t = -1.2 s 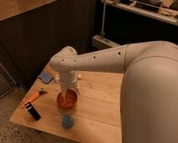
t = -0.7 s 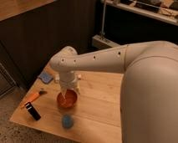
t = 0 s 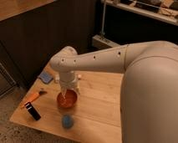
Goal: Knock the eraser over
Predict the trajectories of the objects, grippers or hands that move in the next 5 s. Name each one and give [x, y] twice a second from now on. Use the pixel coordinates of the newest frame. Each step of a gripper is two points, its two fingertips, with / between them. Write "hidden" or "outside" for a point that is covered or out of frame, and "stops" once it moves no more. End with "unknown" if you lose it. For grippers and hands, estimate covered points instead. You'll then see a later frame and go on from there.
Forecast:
black rectangular eraser: [33, 111] [33, 111] [33, 111] [33, 111] [33, 111] [33, 111] [33, 111] [33, 111] [33, 112] [25, 119] hidden
robot's right gripper: [63, 94]/[80, 92] [63, 94]/[80, 92] [63, 94]/[80, 92] [63, 94]/[80, 92] [62, 92]/[79, 90] [60, 95]/[77, 90] [53, 102]/[69, 93] [47, 104]/[61, 94] [44, 102]/[58, 92] [28, 112]/[42, 99] [17, 114]/[34, 101]

